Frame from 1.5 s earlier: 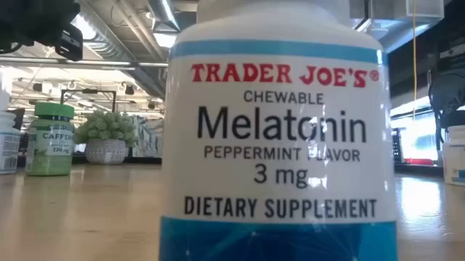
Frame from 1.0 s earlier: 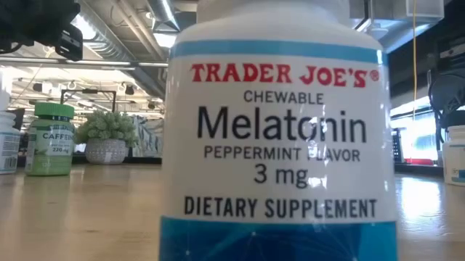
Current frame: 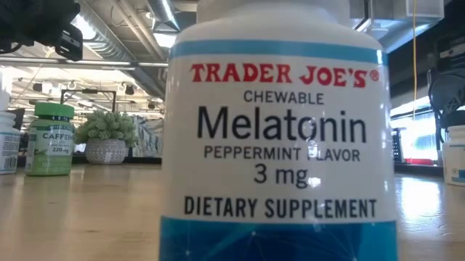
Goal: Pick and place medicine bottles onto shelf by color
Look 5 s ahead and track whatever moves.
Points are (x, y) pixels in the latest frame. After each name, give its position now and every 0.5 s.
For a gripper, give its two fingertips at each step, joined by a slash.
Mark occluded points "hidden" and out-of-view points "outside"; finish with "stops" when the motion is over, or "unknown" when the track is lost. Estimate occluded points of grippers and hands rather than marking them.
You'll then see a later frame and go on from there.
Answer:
robot's left gripper: (72, 8)/(69, 5) (72, 8)/(69, 5) (72, 8)/(69, 5) (72, 8)/(69, 5) (72, 5)/(69, 2) outside outside outside outside outside outside
robot's right gripper: outside/(463, 36) outside/(464, 12) outside (410, 5)/(410, 5) (449, 5)/(449, 5) (418, 28)/(418, 28) (443, 18)/(443, 18) outside (461, 44)/(452, 54) (461, 48)/(437, 62) outside/(451, 94)

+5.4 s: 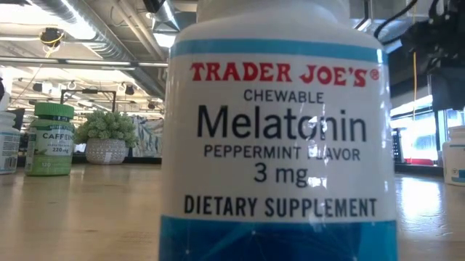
white medicine bottle with blue label: (461, 156) (461, 156) (461, 156) (461, 156) (461, 156) (453, 138) (431, 110) (374, 64) hidden hidden hidden
robot's right gripper: outside/(451, 125) (463, 133)/(445, 134) (457, 143)/(442, 144) (461, 147)/(446, 149) (463, 156)/(450, 158) (458, 156)/(452, 158) (418, 102)/(417, 113) (352, 64)/(351, 71) (299, 64)/(299, 68) (294, 98)/(294, 100) (299, 118)/(300, 119)

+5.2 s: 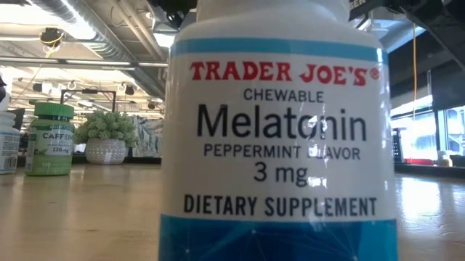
robot's left gripper: (197, 3)/(196, 1) (199, 30)/(199, 29) stops
robot's right gripper: (304, 120)/(305, 121) (309, 126)/(308, 127) (312, 133)/(310, 133) (309, 133)/(307, 133) (310, 133)/(308, 133) (307, 130)/(305, 130) (309, 126)/(308, 126) (302, 105)/(301, 107) (298, 114)/(300, 116) (302, 132)/(302, 132) (311, 140)/(312, 140)

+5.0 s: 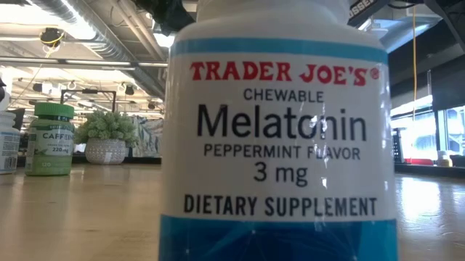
robot's left gripper: (199, 30)/(200, 29) (200, 30)/(200, 29) (199, 30)/(200, 29) (185, 14)/(185, 12) outside (121, 11)/(120, 8) (125, 20)/(124, 17) outside outside stops
robot's right gripper: (311, 140)/(312, 140) (310, 140)/(310, 140) (304, 132)/(304, 132) (282, 78)/(282, 78) (282, 34)/(282, 34) (279, 24)/(279, 25) (268, 20)/(264, 28) (254, 23)/(246, 42) (242, 70)/(241, 86) (242, 96)/(243, 109) (247, 108)/(247, 119)

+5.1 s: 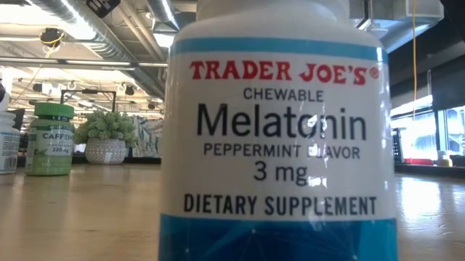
robot's left gripper: outside outside outside outside outside outside (142, 1)/outside (175, 17)/(176, 16) stops
robot's right gripper: (247, 108)/(247, 119) (255, 128)/(254, 136) (251, 146)/(249, 152) (240, 144)/(240, 148) (237, 112)/(240, 118) (249, 80)/(249, 85) (267, 95)/(267, 96) (276, 114)/(275, 115) (277, 130)/(277, 130) (277, 133)/(276, 133) (278, 134)/(278, 133)

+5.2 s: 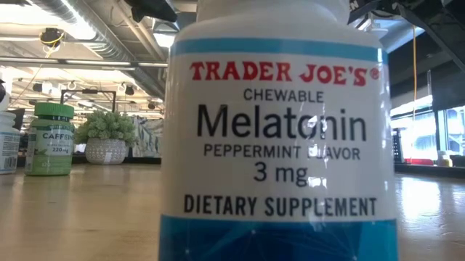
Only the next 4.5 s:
robot's right gripper: (278, 134)/(277, 133) (279, 134)/(278, 133) (279, 133)/(278, 132) (277, 115)/(276, 114) (276, 110)/(275, 114) (279, 121)/(279, 126) (276, 123)/(276, 125) (281, 125)/(281, 125) (281, 124)/(281, 124) (284, 137)/(284, 137)

